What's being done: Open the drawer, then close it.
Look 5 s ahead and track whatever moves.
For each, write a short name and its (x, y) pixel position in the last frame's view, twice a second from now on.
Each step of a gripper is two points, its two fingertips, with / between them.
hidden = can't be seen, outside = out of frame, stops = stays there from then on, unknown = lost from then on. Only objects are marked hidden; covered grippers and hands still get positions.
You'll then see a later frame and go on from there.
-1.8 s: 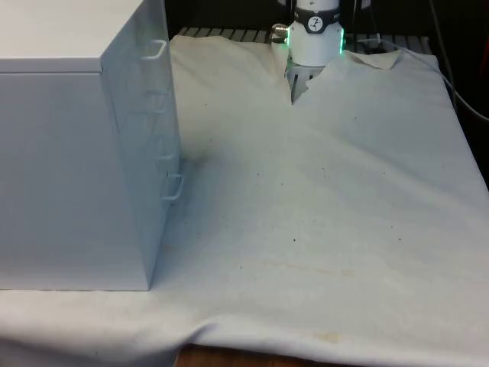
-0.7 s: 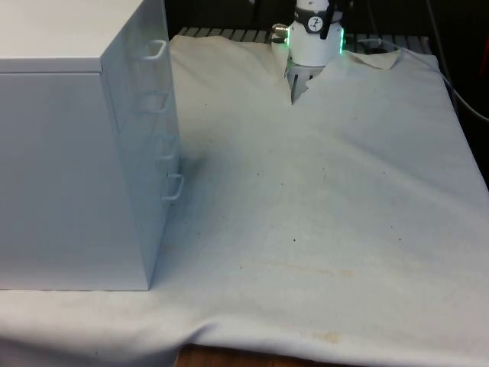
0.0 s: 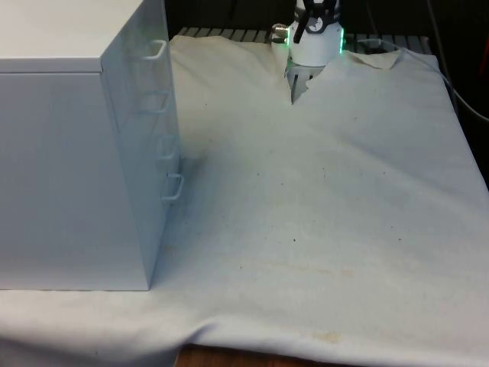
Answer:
white metal drawer: (138, 64) (138, 64) (138, 64) (138, 64) (138, 64) (138, 64) (138, 64) (138, 64) (147, 65) (156, 66) (167, 66)
black two-finger gripper: (230, 22)/(296, 43) (209, 26)/(272, 53) (189, 29)/(249, 63) (167, 32)/(226, 71) (152, 47)/(211, 87) (152, 63)/(181, 87) (153, 67)/(167, 80) (154, 67)/(158, 73) (177, 64)/(181, 70) (200, 61)/(205, 67) (223, 63)/(227, 69)

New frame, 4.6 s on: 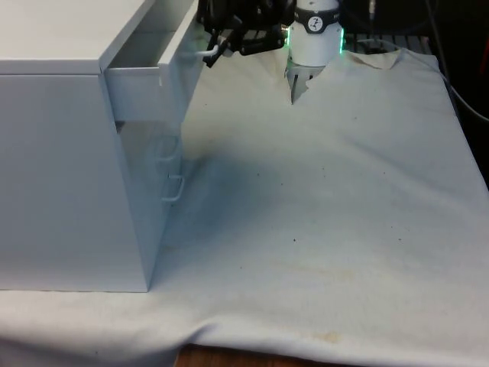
white metal drawer: (158, 66) (169, 66) (179, 67) (188, 67) (190, 68) (191, 72) stops
black two-finger gripper: (205, 60)/(209, 67) (227, 64)/(231, 70) (250, 67)/(254, 73) (268, 67)/(276, 78) (269, 56)/(299, 87) (284, 52)/(330, 99) (307, 61)/(355, 110) (313, 63)/(360, 112) (314, 70)/(353, 110) (319, 81)/(337, 99) (319, 73)/(324, 79)

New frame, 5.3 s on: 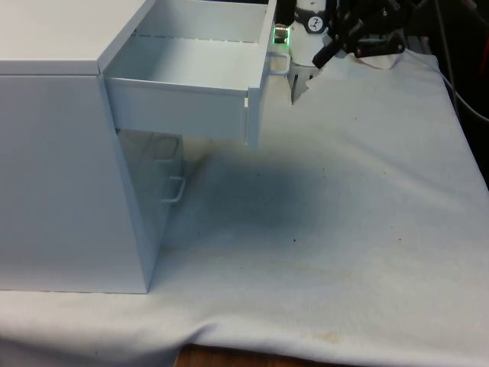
white metal drawer: (192, 73) (192, 73) (190, 71) (187, 70) (183, 68) (177, 66) (168, 64) (156, 64) (145, 64) (139, 64) (138, 64)
black two-finger gripper: (315, 62)/(319, 67) (298, 59)/(303, 64) (283, 56)/(288, 61) (269, 53)/(275, 58) (256, 50)/(261, 56) (239, 46)/(245, 50) (220, 43)/(226, 47) (194, 42)/(201, 46) (167, 43)/(174, 47) (150, 42)/(157, 46) (154, 39)/(161, 43)

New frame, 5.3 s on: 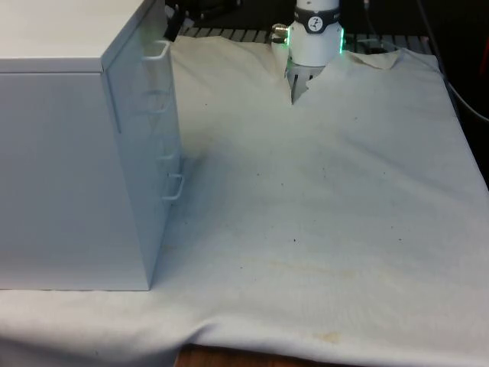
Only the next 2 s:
black two-finger gripper: (166, 37)/(173, 41) (196, 45)/(203, 49) (224, 53)/(231, 57) (228, 51)/(261, 62) (215, 41)/(282, 63)

